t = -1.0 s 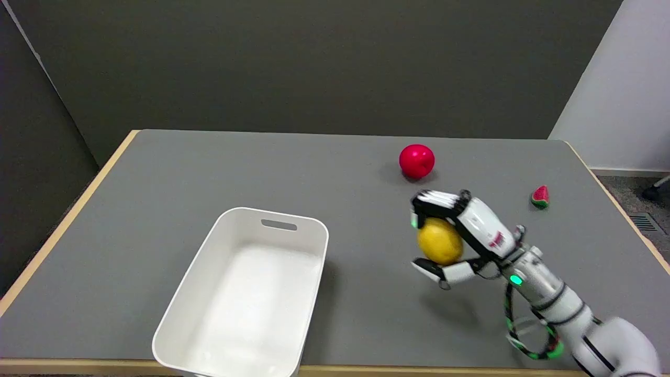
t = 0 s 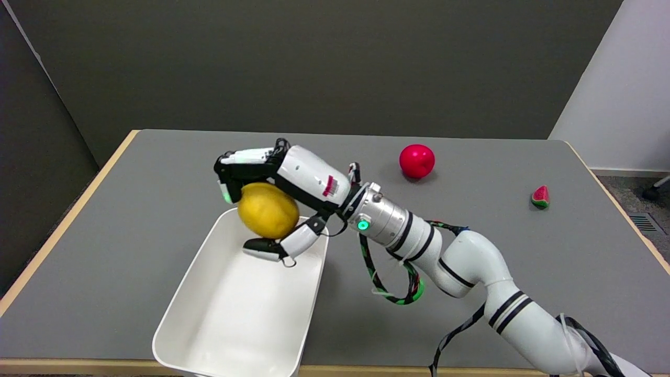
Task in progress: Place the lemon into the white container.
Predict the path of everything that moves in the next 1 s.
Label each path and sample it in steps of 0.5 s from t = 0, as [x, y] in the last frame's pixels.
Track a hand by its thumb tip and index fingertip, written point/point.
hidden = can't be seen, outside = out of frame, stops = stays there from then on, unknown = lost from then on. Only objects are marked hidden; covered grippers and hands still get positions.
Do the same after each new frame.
yellow lemon: [268, 210] [228, 276] [222, 297]
five-fingered robot hand: [245, 248]/[229, 199] [235, 245]/[207, 161] [280, 195]/[259, 119]

